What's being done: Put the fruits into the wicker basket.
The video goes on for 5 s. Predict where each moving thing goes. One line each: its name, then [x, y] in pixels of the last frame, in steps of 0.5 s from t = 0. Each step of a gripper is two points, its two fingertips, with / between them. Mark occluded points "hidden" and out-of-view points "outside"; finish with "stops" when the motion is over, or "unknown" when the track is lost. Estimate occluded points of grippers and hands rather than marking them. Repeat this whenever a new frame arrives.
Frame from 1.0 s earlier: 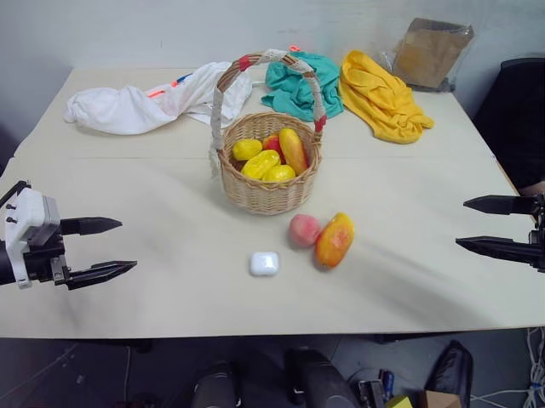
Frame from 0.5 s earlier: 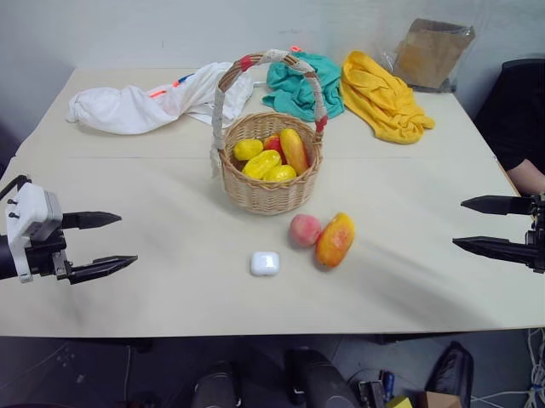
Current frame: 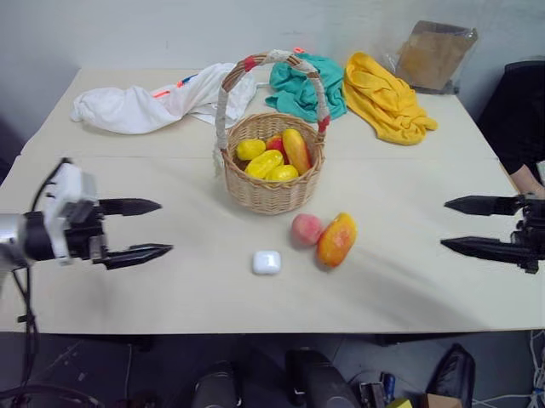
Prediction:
white earbud case: [266, 263] [266, 263] [266, 263] [203, 246] [141, 245] [129, 246] hidden hidden hidden [118, 251] [114, 253]
pink peach: [305, 229] [305, 229] [305, 229] [305, 229] [305, 229] [305, 229] [301, 226] [285, 209] [262, 184] [245, 169] [241, 170]
orange-red mango: [335, 240] [335, 240] [335, 240] [335, 240] [335, 240] [335, 240] [335, 240] [335, 240] [335, 240] [333, 240] [322, 239]
wicker basket with fruit: [269, 150] [269, 150] [269, 150] [269, 150] [269, 150] [269, 150] [264, 149] [262, 149] [262, 149] [261, 149] [254, 149]
left gripper: [162, 206]/[173, 247] [253, 232]/[259, 269] [272, 243]/[274, 274] [202, 235]/[215, 254] [133, 232]/[162, 246] [176, 221]/[189, 265] [205, 212]/[211, 266] [206, 200]/[215, 251] [206, 186]/[217, 236] [210, 179]/[222, 228] [218, 179]/[228, 230]
right gripper: [444, 204]/[440, 242] [381, 217]/[380, 271] [380, 221]/[376, 272] [357, 213]/[354, 263] [339, 205]/[335, 249] [315, 200]/[303, 235] [306, 212]/[296, 235] [313, 198]/[303, 224] [329, 170]/[317, 204] [351, 190]/[351, 234] [325, 212]/[328, 242]

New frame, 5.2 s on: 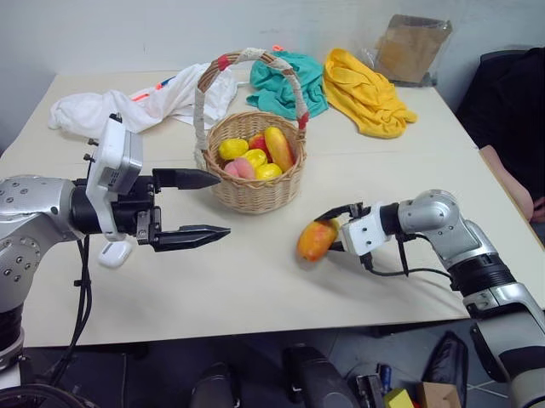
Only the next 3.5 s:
white earbud case: [112, 253] [112, 253] [112, 253] [112, 253] [112, 253] [114, 252] [121, 250] [125, 248]
pink peach: [239, 171] [238, 171] [235, 169] [228, 157] [221, 146] [276, 146] [374, 165] [387, 180]
orange-red mango: [318, 239] [281, 187] [252, 141] [252, 138] [253, 136] [314, 140] [416, 161] [430, 178]
wicker basket with fruit: [251, 149] [251, 149] [251, 148] [250, 142] [249, 137] [313, 141] [418, 164] [430, 183]
left gripper: [221, 179]/[231, 230] [209, 170]/[222, 219] [197, 163]/[214, 210] [196, 156]/[213, 204] [194, 150]/[213, 197] [206, 142]/[224, 189] [232, 138]/[246, 183] [243, 143]/[250, 186]
right gripper: [314, 220]/[318, 246] [284, 177]/[281, 198] [270, 116]/[258, 147] [276, 116]/[273, 142] [283, 115]/[289, 138] [355, 123]/[366, 147] [480, 153]/[481, 180] outside

